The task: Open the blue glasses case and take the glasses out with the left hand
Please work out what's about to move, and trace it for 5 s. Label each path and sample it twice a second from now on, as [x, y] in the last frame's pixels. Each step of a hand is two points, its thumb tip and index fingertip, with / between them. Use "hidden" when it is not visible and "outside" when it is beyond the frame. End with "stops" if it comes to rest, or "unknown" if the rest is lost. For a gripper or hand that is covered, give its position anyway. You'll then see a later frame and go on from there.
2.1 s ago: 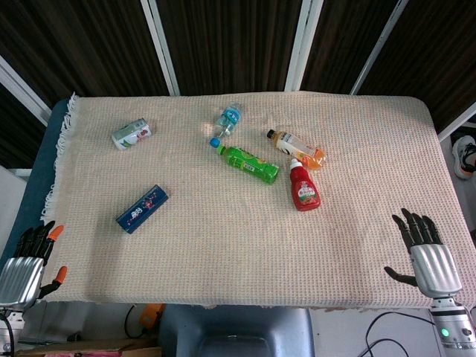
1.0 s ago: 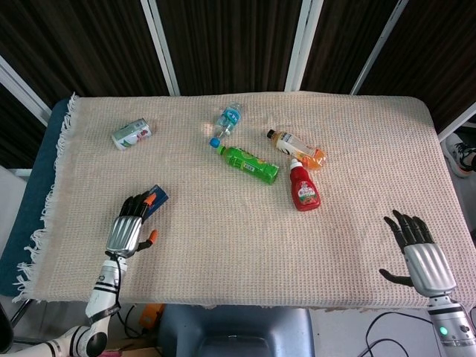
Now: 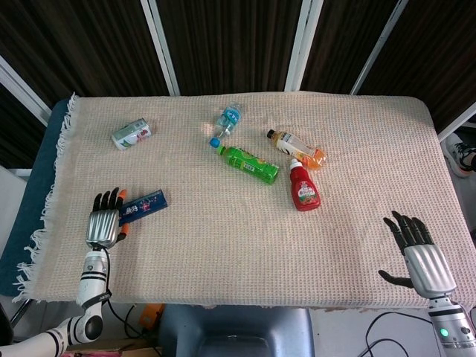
blue glasses case: [140, 208] [139, 207] [138, 206] [138, 205] [138, 206] [138, 206] [138, 208] [137, 207] [136, 202] [137, 199] [135, 204]
left robot hand: [127, 224]/[124, 190] [123, 219]/[121, 186] [131, 218]/[130, 188] [141, 216]/[142, 193] [143, 215]/[145, 197] [142, 214]/[144, 200] [142, 213]/[145, 201] [138, 203]/[141, 196] [136, 191]/[139, 178] [123, 198]/[130, 189] [115, 212]/[123, 209]

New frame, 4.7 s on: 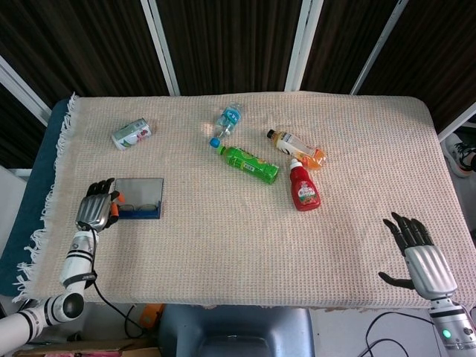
blue glasses case: [137, 199] [134, 208] [133, 221] [143, 243] [155, 247] [159, 248] [161, 249] [161, 249] [158, 252] [153, 259] [151, 266]
thin-framed glasses: [137, 209] [138, 215] [141, 224] [153, 240] [165, 244] [170, 246] [172, 248] [172, 248] [168, 247] [159, 248] [154, 252]
left robot hand: [114, 204]/[123, 200] [116, 218]/[124, 216] [123, 235]/[130, 234] [144, 256]/[151, 255] [156, 260]/[165, 257] [164, 250]/[173, 248] [172, 232]/[180, 230] [175, 223]/[185, 217] [165, 223]/[173, 221] [144, 224]/[151, 224] [131, 233]/[138, 234]

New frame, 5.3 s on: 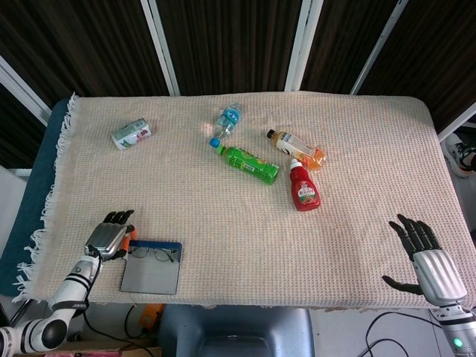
blue glasses case: [152, 267] [152, 268] [152, 268] [152, 268] [152, 268] [152, 268] [152, 268] [151, 267] [153, 253] [148, 235] [145, 226]
thin-framed glasses: [152, 254] [153, 254] [153, 254] [153, 254] [153, 254] [153, 254] [153, 255] [152, 254] [153, 239] [147, 223] [144, 225]
left robot hand: [128, 237]/[134, 237] [147, 242]/[154, 229] [152, 245]/[162, 230] [151, 249]/[161, 235] [150, 250]/[159, 238] [151, 249]/[159, 239] [151, 249]/[158, 240] [151, 248]/[157, 239] [152, 235]/[156, 225] [145, 219]/[147, 208] [141, 210]/[144, 199]

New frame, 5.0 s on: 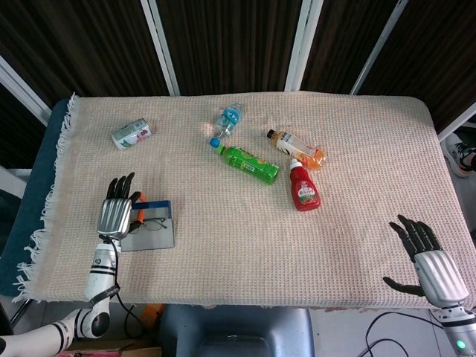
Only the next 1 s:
blue glasses case: [145, 226] [141, 219] [135, 211]
thin-framed glasses: [144, 225] [144, 245] [144, 245]
left robot hand: [141, 210]/[144, 199] [135, 202]/[138, 193] [128, 195]/[130, 185]

